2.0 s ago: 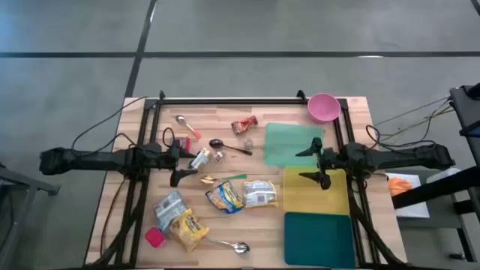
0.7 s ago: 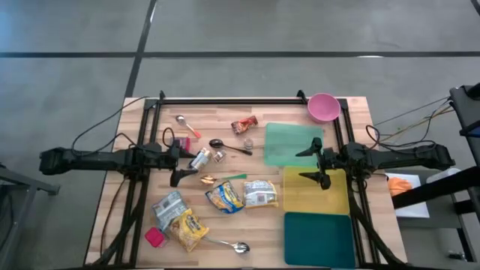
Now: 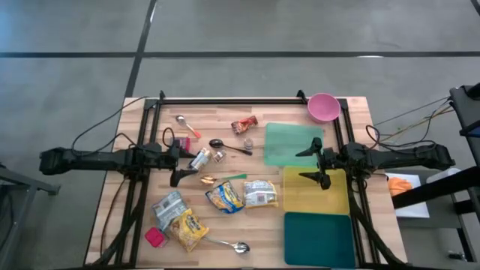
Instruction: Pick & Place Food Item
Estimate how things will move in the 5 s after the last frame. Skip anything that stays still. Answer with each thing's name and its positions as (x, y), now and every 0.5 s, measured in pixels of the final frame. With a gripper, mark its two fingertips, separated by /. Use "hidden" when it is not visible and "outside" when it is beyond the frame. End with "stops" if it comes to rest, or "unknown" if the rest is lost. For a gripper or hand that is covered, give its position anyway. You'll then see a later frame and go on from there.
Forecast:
robot's left gripper: (197, 158)/(197, 173) (197, 158)/(197, 173) (197, 158)/(197, 173) (199, 151)/(199, 164) (193, 142)/(192, 154) (192, 140)/(191, 150) stops
robot's right gripper: (298, 174)/(295, 157) (298, 174)/(295, 157) (299, 172)/(296, 154) (301, 159)/(298, 142) (299, 149)/(297, 132) (286, 147)/(288, 133) (264, 149)/(269, 135) (251, 155)/(255, 139) (247, 154)/(249, 138) (246, 153)/(250, 138) (244, 151)/(249, 137)

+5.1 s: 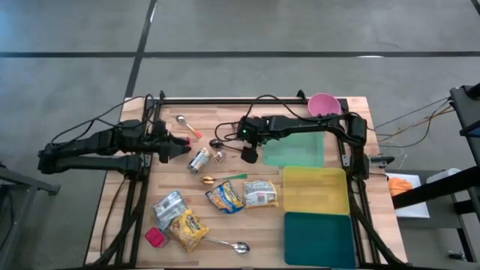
robot's right gripper: (244, 150)/(248, 139) (246, 146)/(247, 142) (245, 152)/(247, 143) (246, 150)/(249, 137) (245, 153)/(248, 141) (246, 153)/(249, 140) (248, 150)/(249, 143) (248, 150)/(250, 144) (257, 139)/(260, 133) (285, 135)/(290, 131) (303, 141)/(308, 138)

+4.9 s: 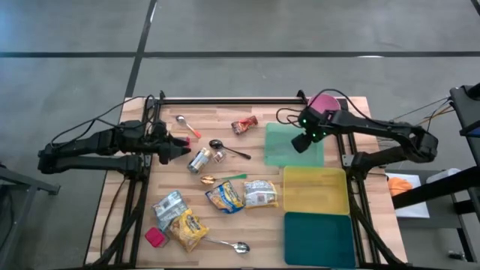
robot's left gripper: (189, 144)/(192, 150) (189, 144)/(192, 150) (189, 143)/(192, 150) (189, 144)/(192, 149) (192, 159)/(198, 164) (191, 157)/(199, 161) (180, 134)/(192, 142) (178, 123)/(193, 121) (181, 126)/(194, 121) (178, 131)/(190, 122) (180, 136)/(191, 127)
robot's right gripper: (301, 142)/(307, 138) (307, 139)/(313, 137) (307, 140)/(317, 136) (303, 139)/(315, 133) (293, 130)/(305, 124) (289, 137)/(300, 129) (289, 137)/(300, 129) (286, 140)/(297, 132) (280, 141)/(290, 133) (277, 148)/(286, 138) (276, 150)/(285, 140)

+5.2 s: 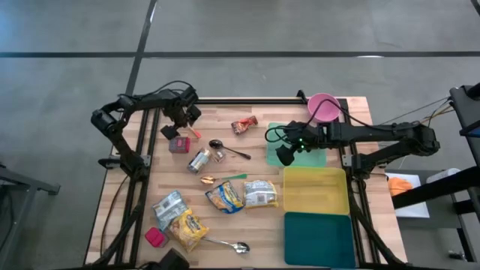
orange-handled spoon: (187, 126) (187, 128) (186, 130) (186, 130) (189, 129) (206, 123) (224, 125) (233, 130) stops
robot's left gripper: (180, 136)/(190, 127) (182, 132)/(189, 127) (183, 136)/(189, 131) (187, 133)/(188, 133) (191, 129)/(191, 129) (208, 120)/(208, 120) (232, 136)/(232, 136) (235, 134)/(235, 134) (236, 138)/(236, 138) stops
robot's right gripper: (276, 150)/(285, 141) (276, 151)/(285, 142) (276, 152)/(285, 142) (276, 152)/(285, 142) (276, 151)/(285, 142) (266, 152)/(274, 144) (254, 136)/(259, 132) (240, 134)/(245, 129) (233, 130)/(237, 126) stops

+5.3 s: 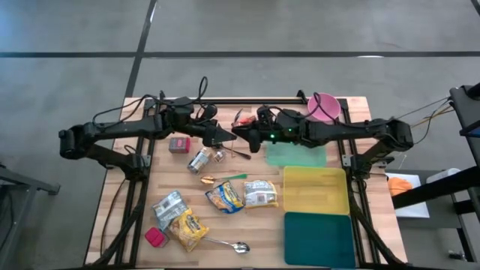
orange-handled spoon: (235, 132) (238, 132) (247, 134) hidden hidden (317, 184) (313, 186) hidden hidden hidden (305, 182)
robot's left gripper: (236, 138)/(237, 139) (236, 139)/(237, 140) (236, 139)/(237, 141) (230, 144)/(233, 145) (226, 135)/(228, 137) (218, 135)/(222, 138) stops
robot's right gripper: (232, 130)/(232, 129) (231, 132)/(231, 132) (237, 133)/(237, 133) (270, 144)/(270, 144) (296, 170)/(296, 170) (308, 182)/(308, 182) (306, 183)/(306, 183) (303, 183)/(303, 183) (303, 181)/(303, 181) (302, 185)/(303, 178) (299, 187)/(301, 176)

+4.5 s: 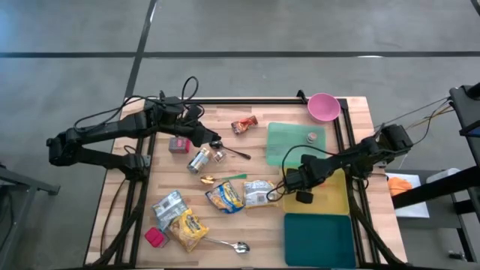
robot's left gripper: (218, 136)/(221, 139) (217, 137)/(220, 140) (215, 145)/(217, 149) (208, 152)/(213, 154) (198, 145)/(203, 147) (190, 151)/(193, 154) stops
robot's right gripper: (302, 185)/(303, 178) (299, 187)/(302, 176) (290, 184)/(293, 174) (273, 190)/(274, 179) (252, 187)/(258, 179) (239, 188)/(245, 181) (240, 185)/(247, 177) (244, 189)/(250, 182) (246, 186)/(247, 185) stops

